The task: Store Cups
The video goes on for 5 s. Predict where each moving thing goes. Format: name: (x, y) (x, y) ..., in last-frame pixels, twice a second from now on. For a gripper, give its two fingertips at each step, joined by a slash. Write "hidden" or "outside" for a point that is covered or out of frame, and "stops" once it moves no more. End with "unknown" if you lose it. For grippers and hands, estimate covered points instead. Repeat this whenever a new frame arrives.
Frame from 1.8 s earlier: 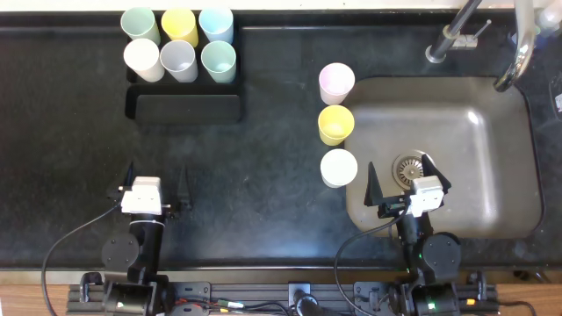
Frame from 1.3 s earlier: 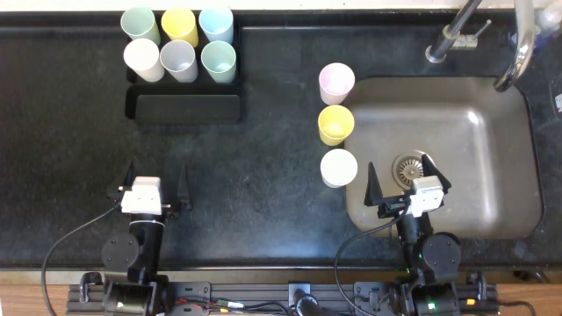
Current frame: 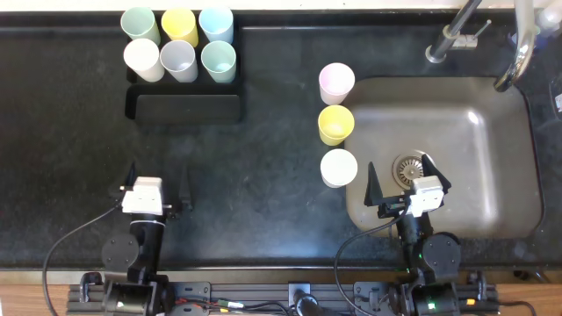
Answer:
pink cup: (336, 83) (336, 83) (336, 83) (333, 78) (314, 52) (296, 27) (265, 14) (182, 55) (134, 81) (137, 86) (139, 90)
robot's left gripper: (134, 159)/(182, 162) (132, 100)/(183, 103) (240, 42)/(291, 38) (283, 70)/(325, 65) (292, 78)/(327, 74) (314, 71)/(314, 71) outside (90, 71)/(91, 70) (114, 84)/(115, 84) (118, 89)/(118, 89) (114, 89)/(125, 85)

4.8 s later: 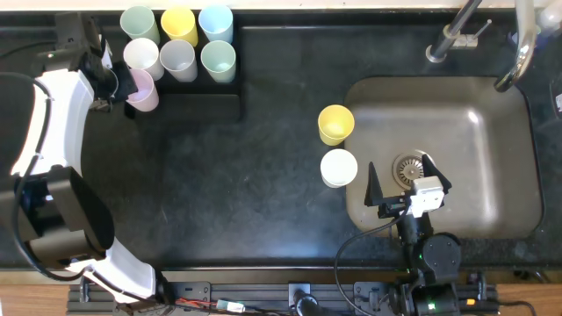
yellow cup: (335, 125) (335, 125) (335, 125) (335, 125) (335, 125) (307, 97) (279, 69) (251, 57) (223, 71) (194, 84) (177, 93)
robot's left gripper: (118, 89)/(121, 88) (109, 91)/(128, 82) (172, 70)/(213, 63) (281, 126)/(318, 128) (298, 120)/(333, 122) (309, 117)/(325, 117) (318, 110)/(318, 110) (176, 51)/(176, 51) (155, 94)/(155, 94) (166, 101)/(166, 100) (172, 102)/(172, 102)

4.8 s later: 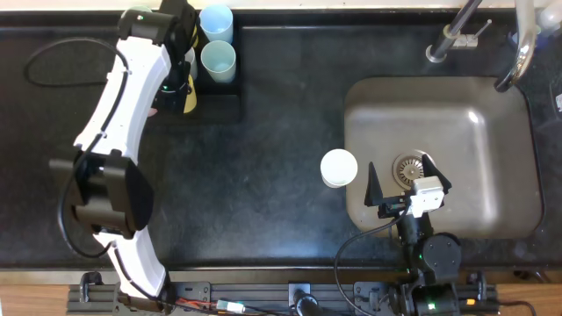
robot's left gripper: (170, 101)/(171, 101) (171, 103)/(172, 102) (169, 104)/(169, 104) (171, 111)/(172, 108) (169, 114)/(174, 92) outside (112, 68)/(163, 58) (121, 111)/(178, 118) (133, 136)/(186, 144) (128, 153)/(177, 155) (137, 160)/(183, 162)

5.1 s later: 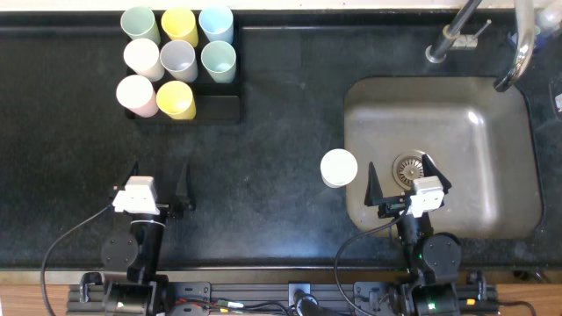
white cup: (338, 168) (338, 168) (338, 168) (338, 168) (338, 168) (338, 168) (338, 168) (339, 166) (332, 149) (291, 104) (234, 83)
robot's right gripper: (373, 163)/(422, 155) (373, 163)/(422, 155) (373, 163)/(421, 155) (373, 163)/(422, 155) (373, 165)/(420, 157) (378, 148)/(430, 139) (345, 170)/(386, 162) (349, 170)/(370, 166) (354, 157)/(355, 157) (316, 91)/(316, 91) (249, 79)/(250, 79)

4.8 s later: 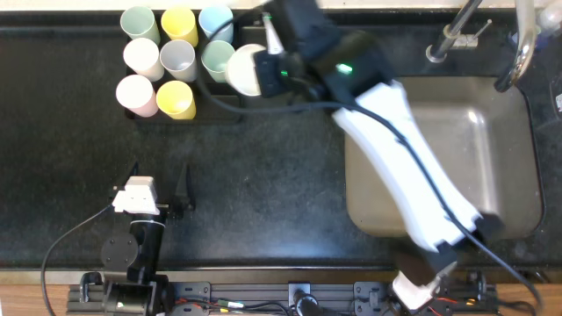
white cup: (249, 70) (225, 91) stops
robot's right gripper: (272, 66)/(272, 65) (243, 90)/(244, 90) (240, 93)/(241, 93) (242, 96)/(242, 96) (242, 94)/(243, 94) (234, 99)/(246, 96) (256, 37)/(300, 21) (385, 84)/(444, 75) (387, 152)/(442, 146) (382, 156)/(433, 151) (379, 160)/(428, 156)

